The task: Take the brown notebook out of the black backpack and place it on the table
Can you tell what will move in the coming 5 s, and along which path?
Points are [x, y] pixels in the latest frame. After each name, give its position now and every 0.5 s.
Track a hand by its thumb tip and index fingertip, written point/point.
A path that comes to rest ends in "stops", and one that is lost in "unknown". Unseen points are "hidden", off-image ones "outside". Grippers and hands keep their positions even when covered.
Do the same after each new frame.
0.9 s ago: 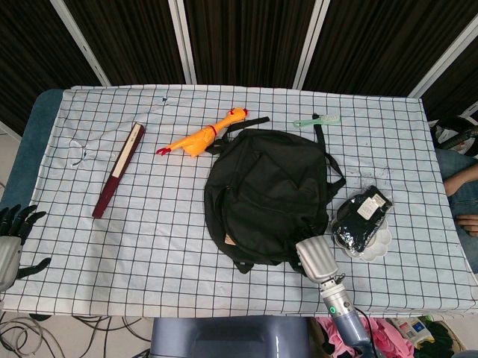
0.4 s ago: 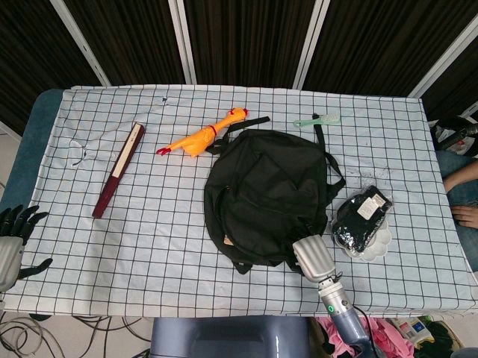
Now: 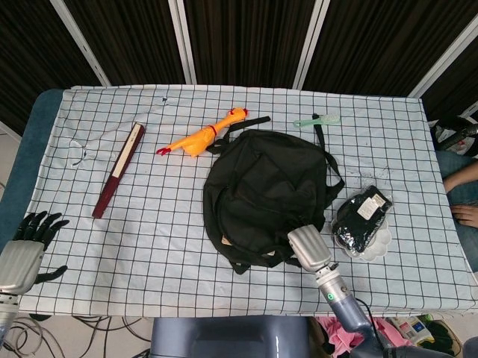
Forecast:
brown spiral notebook: [252, 227] [252, 227] [252, 227] [252, 227] [252, 227] [252, 227] [252, 227] [255, 225] [255, 224] [255, 220] [252, 216]
left robot hand: [66, 267]/[69, 222] [111, 263]/[124, 222] [173, 241]/[192, 205] [200, 238]/[220, 207] [211, 250]/[234, 222] [215, 245]/[241, 219] [221, 242]/[245, 219] [227, 238]/[246, 225] [229, 235]/[240, 229] [229, 232]/[234, 227] [225, 229]/[230, 224]
right robot hand: [276, 237]/[279, 226] [281, 189]/[282, 178] [285, 172]/[286, 160] [287, 167]/[289, 155] [293, 165]/[294, 152] [296, 166]/[297, 153] [296, 166]/[297, 153] [297, 166]/[299, 152] [299, 166]/[300, 152] [300, 165]/[302, 152] [307, 162]/[308, 148]

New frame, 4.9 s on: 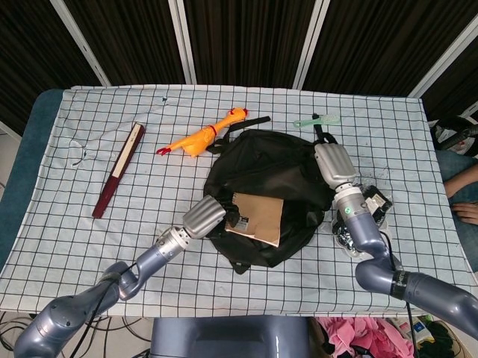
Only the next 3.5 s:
brown spiral notebook: [254, 218] [245, 208] [220, 171] [182, 135] [202, 143] [233, 167] [221, 200] [217, 210]
left robot hand: [227, 231]/[232, 226] [218, 222]/[221, 214] [191, 180]/[184, 175] [156, 146]/[149, 140] [180, 150]/[174, 145] [211, 177]/[212, 167] [184, 221]/[203, 195] [115, 232]/[132, 197]
right robot hand: [305, 163]/[307, 149] [312, 158]/[314, 145] [307, 172]/[308, 159] [298, 201]/[297, 188] [342, 219]/[345, 190] [376, 197]/[378, 153] [386, 184]/[392, 136] [386, 186]/[392, 137]

